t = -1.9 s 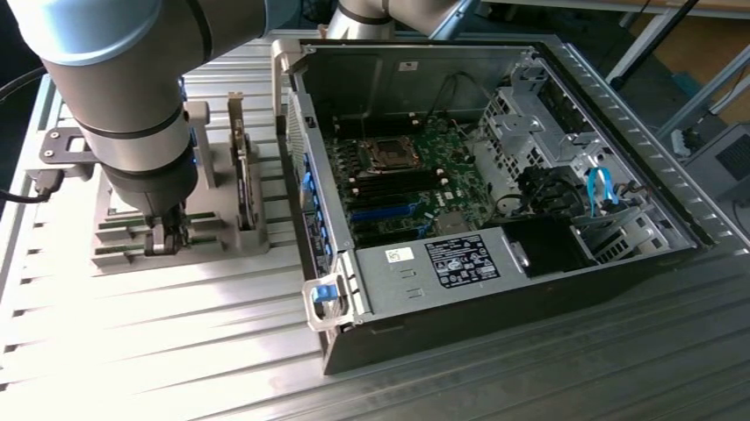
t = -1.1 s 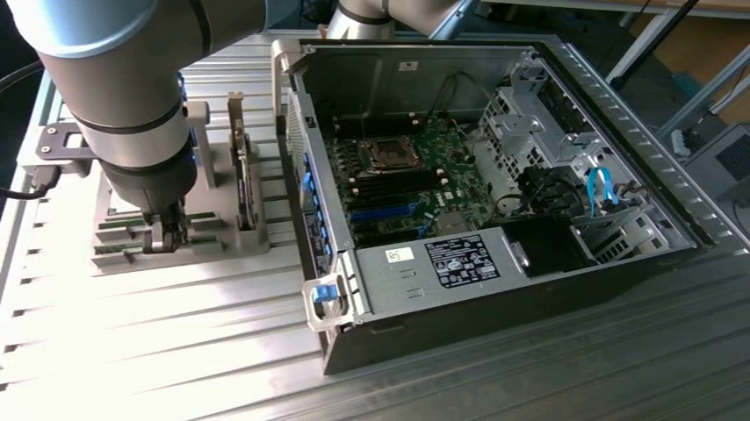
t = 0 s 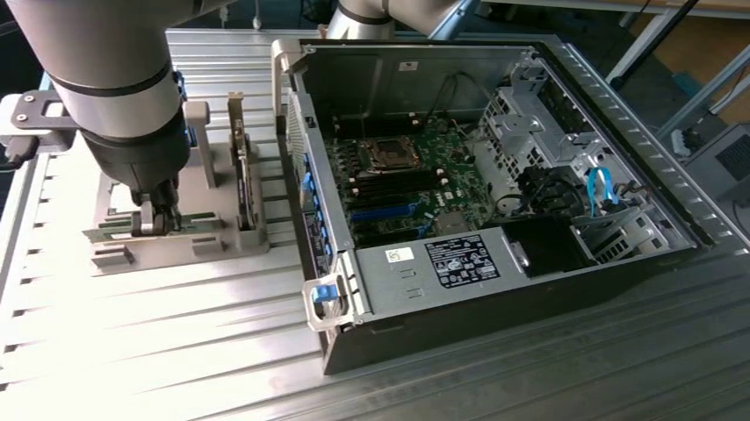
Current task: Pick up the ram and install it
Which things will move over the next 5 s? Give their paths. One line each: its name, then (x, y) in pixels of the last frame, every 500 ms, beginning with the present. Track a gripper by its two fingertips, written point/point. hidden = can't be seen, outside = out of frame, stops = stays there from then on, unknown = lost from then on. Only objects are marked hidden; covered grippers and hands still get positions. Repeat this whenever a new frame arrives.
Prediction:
green RAM stick: (148, 232) (145, 226) (141, 218) (135, 208) (129, 198) (123, 187) (116, 175) (109, 163) (104, 153) (111, 152) (119, 152)
gripper: (149, 239)/(148, 241) (145, 233)/(145, 235) (141, 225)/(141, 226) (135, 213)/(135, 215) (131, 205)/(131, 207) (126, 194)/(125, 196) (121, 186)/(121, 188) (116, 177)/(116, 178) (108, 160)/(107, 162) (108, 159)/(108, 161) (122, 158)/(122, 159)

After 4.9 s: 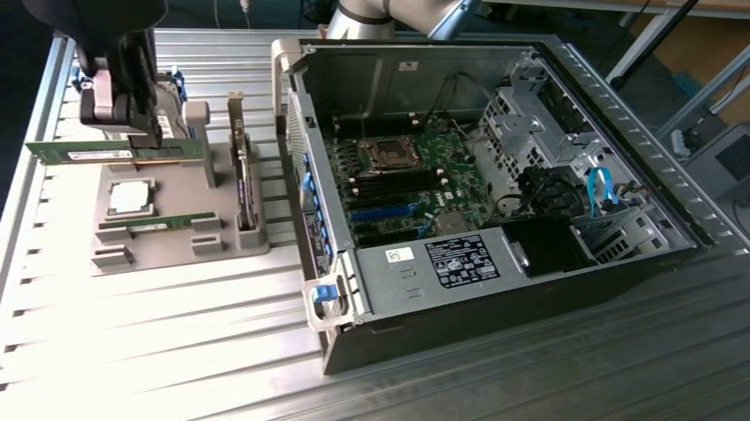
green RAM stick: (116, 152) (129, 151) (143, 149) (161, 149) (168, 148) (176, 147) (184, 146) (192, 145) (202, 144) (213, 143) (225, 143)
gripper: (119, 158)/(119, 160) (134, 157)/(133, 158) (148, 155)/(148, 157) (161, 154)/(160, 156) (168, 153)/(167, 155) (178, 152)/(178, 154) (185, 152)/(185, 154) (195, 151)/(194, 153) (206, 150)/(206, 152) (217, 149)/(217, 151) (226, 148)/(226, 150)

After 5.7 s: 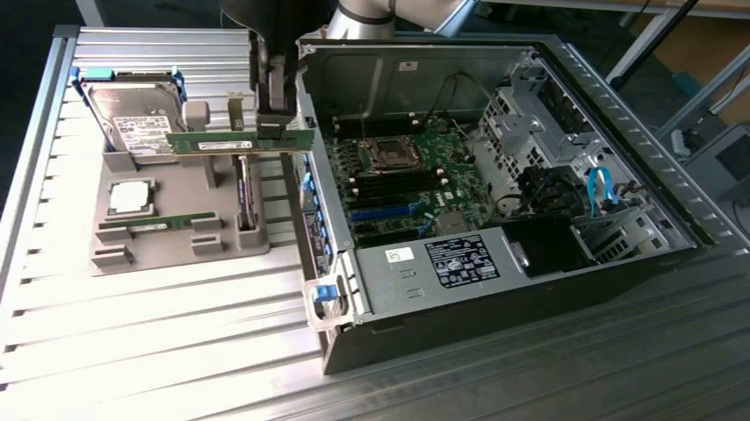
green RAM stick: (240, 141) (253, 141) (266, 140) (279, 139) (291, 138) (301, 137) (311, 137) (321, 136) (330, 135) (338, 134) (348, 133)
gripper: (241, 147)/(241, 149) (254, 146)/(254, 148) (270, 145)/(270, 146) (283, 144)/(283, 145) (292, 143)/(292, 145) (302, 142)/(303, 144) (312, 141)/(312, 143) (320, 141)/(321, 142) (331, 140)/(331, 141) (338, 139)/(338, 141) (348, 138)/(349, 140)

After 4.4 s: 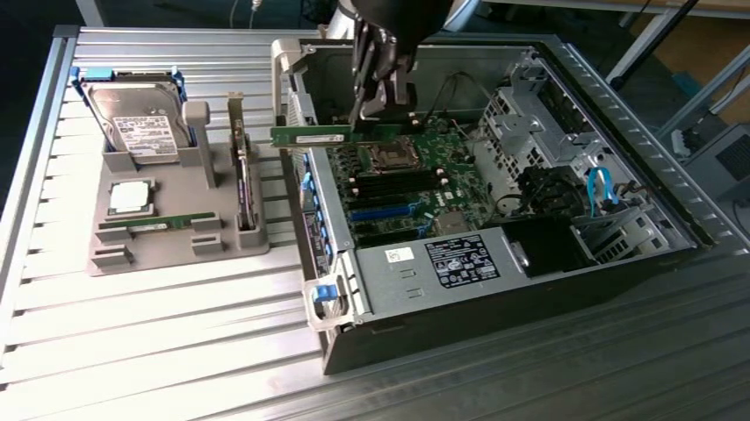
green RAM stick: (336, 134) (346, 134) (357, 133) (369, 132) (381, 132) (393, 131) (399, 130) (405, 130) (411, 129) (417, 129) (423, 128)
gripper: (337, 139)/(337, 141) (346, 139)/(346, 140) (359, 138)/(359, 139) (369, 137)/(370, 138) (385, 135)/(385, 137) (393, 135)/(394, 136) (401, 134)/(402, 136) (407, 134)/(407, 135) (413, 133)/(413, 135) (419, 133)/(419, 134) (425, 132)/(425, 134)

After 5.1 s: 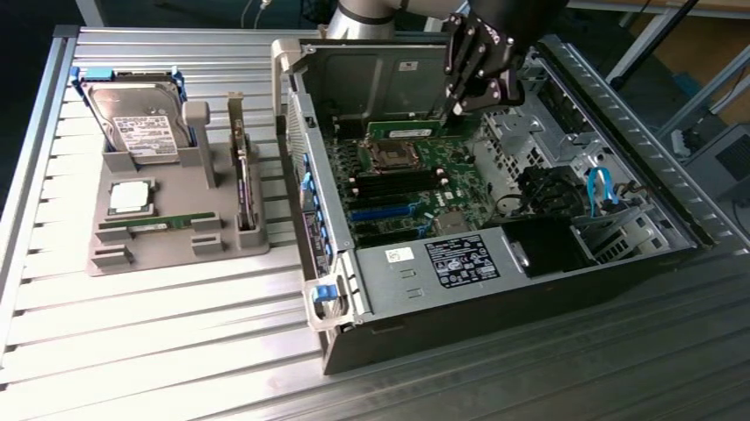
green RAM stick: (424, 127) (428, 128) (429, 129) (431, 129) (435, 128) (438, 127) (434, 121) (428, 113) (426, 108) (424, 103) (422, 99)
gripper: (426, 132)/(427, 134) (430, 132)/(431, 134) (430, 132)/(431, 134) (434, 132)/(434, 133) (440, 131)/(441, 133) (440, 131)/(441, 132) (436, 123)/(437, 124) (432, 115)/(432, 116) (428, 108)/(429, 110) (426, 103)/(426, 104) (423, 98)/(424, 99)

